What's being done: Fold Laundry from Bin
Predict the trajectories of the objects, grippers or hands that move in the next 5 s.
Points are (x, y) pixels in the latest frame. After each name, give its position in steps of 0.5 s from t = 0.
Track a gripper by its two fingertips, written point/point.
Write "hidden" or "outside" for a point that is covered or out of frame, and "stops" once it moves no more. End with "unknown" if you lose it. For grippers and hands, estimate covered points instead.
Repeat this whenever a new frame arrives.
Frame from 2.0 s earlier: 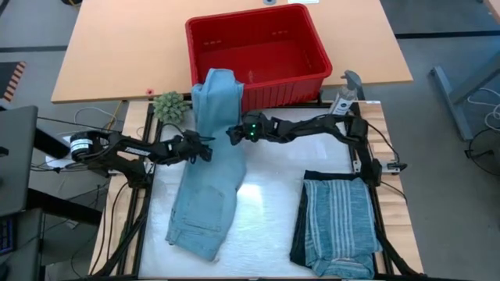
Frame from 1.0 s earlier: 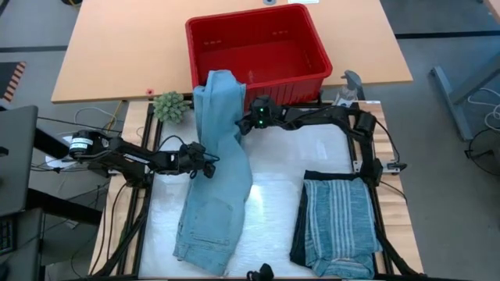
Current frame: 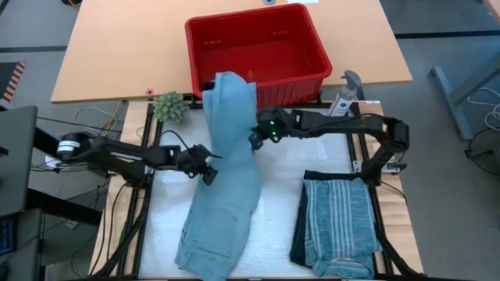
light blue jeans: (223, 180) (231, 181) (234, 183) (231, 186) (228, 189) (227, 190) (227, 190) (227, 190) (227, 190) (229, 190) (232, 191)
robot's left gripper: (211, 167)/(217, 173) (212, 178)/(216, 186) (216, 231)/(219, 236) (185, 210)/(185, 211) (173, 200)/(173, 200) (174, 200)/(174, 200) (176, 204)/(176, 204) (177, 202)/(177, 203) stops
robot's right gripper: (252, 128)/(253, 128) (260, 156)/(261, 155) (268, 170)/(268, 169) (280, 192)/(280, 192) (293, 186)/(301, 181) (297, 129)/(300, 128) (290, 127)/(290, 127) (301, 135)/(301, 135) (285, 124)/(285, 124) (300, 137)/(300, 137) (315, 135)/(315, 135)

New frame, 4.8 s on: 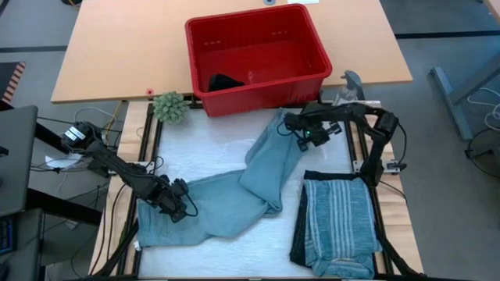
light blue jeans: (231, 190) (232, 191) (235, 191) (239, 189) (240, 187) (239, 185) (237, 183) (237, 183) (238, 180) stops
robot's left gripper: (178, 201)/(178, 201) (179, 201)/(179, 201) (179, 201)/(179, 201) (179, 200)/(179, 200) (168, 193)/(168, 193) (169, 193)/(169, 193) stops
robot's right gripper: (325, 142)/(325, 142) (301, 127)/(301, 127) (314, 143)/(314, 143) (337, 147)/(337, 147) (312, 138)/(314, 133) (311, 135)/(313, 126) (304, 133)/(303, 124) (307, 138)/(306, 134) (320, 130)/(320, 130) (331, 130)/(331, 130) (318, 119)/(320, 117)

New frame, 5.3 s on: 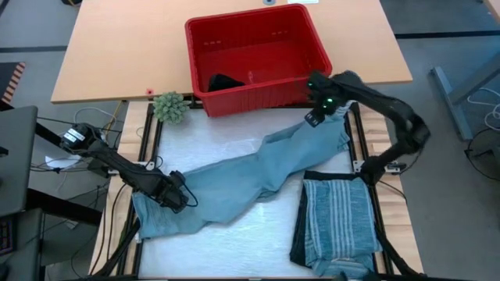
light blue jeans: (240, 178) (240, 179) (239, 179) (239, 180) (239, 180) (239, 180) (240, 180) (245, 180) (248, 179) stops
robot's left gripper: (171, 194)/(171, 194) (172, 193)/(172, 193) (172, 193)/(172, 193) (172, 194)/(172, 194) (173, 194)/(173, 194) (173, 194)/(173, 194) (172, 196)/(172, 196) (173, 195)/(173, 195) (173, 194)/(173, 195) (194, 192)/(194, 192) (207, 198)/(207, 198)
robot's right gripper: (317, 119)/(325, 113) (332, 139)/(344, 140) (321, 146)/(332, 150) (301, 136)/(309, 137) (330, 129)/(339, 131) (335, 125)/(344, 127) (332, 133)/(339, 134) (339, 130)/(340, 130) (371, 139)/(372, 139) (365, 114)/(382, 115) (298, 174)/(299, 159)

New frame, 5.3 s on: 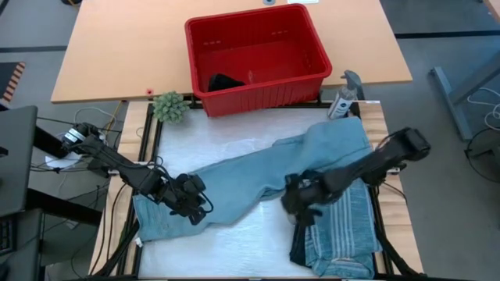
light blue jeans: (251, 178) (251, 178) (251, 177) (251, 177) (251, 177) (254, 181) (257, 184) (259, 187) (259, 189) (251, 191) (250, 190)
robot's left gripper: (206, 202)/(206, 202) (202, 210)/(203, 210) (201, 211)/(201, 211) (200, 209)/(200, 209) (200, 209)/(200, 209) (201, 217)/(201, 218) (189, 212)/(189, 212) (191, 213)/(191, 213) (191, 215)/(191, 216) (185, 221)/(186, 221) (182, 225)/(182, 225)
robot's right gripper: (288, 211)/(284, 196) (267, 211)/(265, 197) (264, 198)/(264, 184) (265, 199)/(264, 185) (266, 198)/(266, 186) (270, 188)/(270, 188) (284, 204)/(284, 203) (292, 216)/(292, 215) (300, 226)/(294, 212) (266, 194)/(266, 191) (265, 189)/(265, 189)

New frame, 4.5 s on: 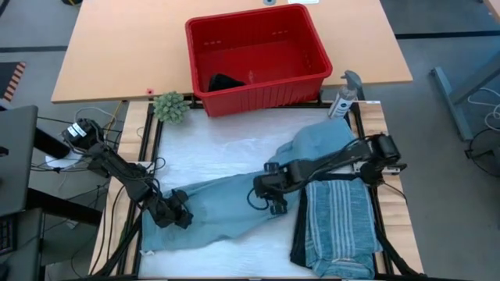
light blue jeans: (251, 191) (250, 190) (249, 188) (250, 187) (251, 187) (251, 187) (251, 187) (252, 186) (255, 182) (253, 182) (247, 189)
robot's right gripper: (266, 194)/(266, 191) (265, 189)/(265, 189) (284, 151)/(285, 149) (330, 144)/(340, 141) (345, 134)/(357, 134) (351, 141)/(362, 140) (346, 145)/(353, 144) (355, 135)/(356, 134) (369, 111)/(370, 111) (325, 113)/(325, 113) (265, 164)/(265, 163)

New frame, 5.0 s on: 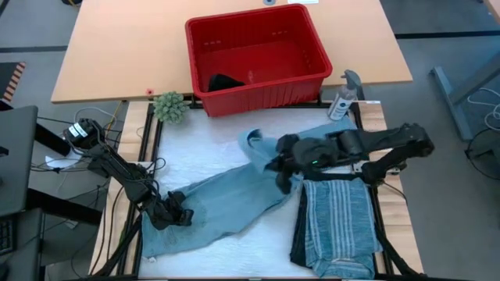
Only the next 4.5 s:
robot's left gripper: (189, 221)/(189, 221) (190, 220)/(190, 221) (197, 219)/(197, 219) (196, 218)/(196, 218) (201, 226)/(201, 226) (210, 196)/(210, 196) (229, 188)/(229, 189) (232, 187)/(232, 187) (230, 182)/(230, 182) (246, 177)/(246, 177)
robot's right gripper: (265, 164)/(265, 163) (235, 203)/(235, 203) (220, 220)/(221, 218) (240, 214)/(243, 202) (283, 193)/(283, 181) (277, 187)/(275, 175) (278, 188)/(276, 179) (281, 183)/(281, 182) (280, 192)/(280, 192) (279, 193)/(279, 192)

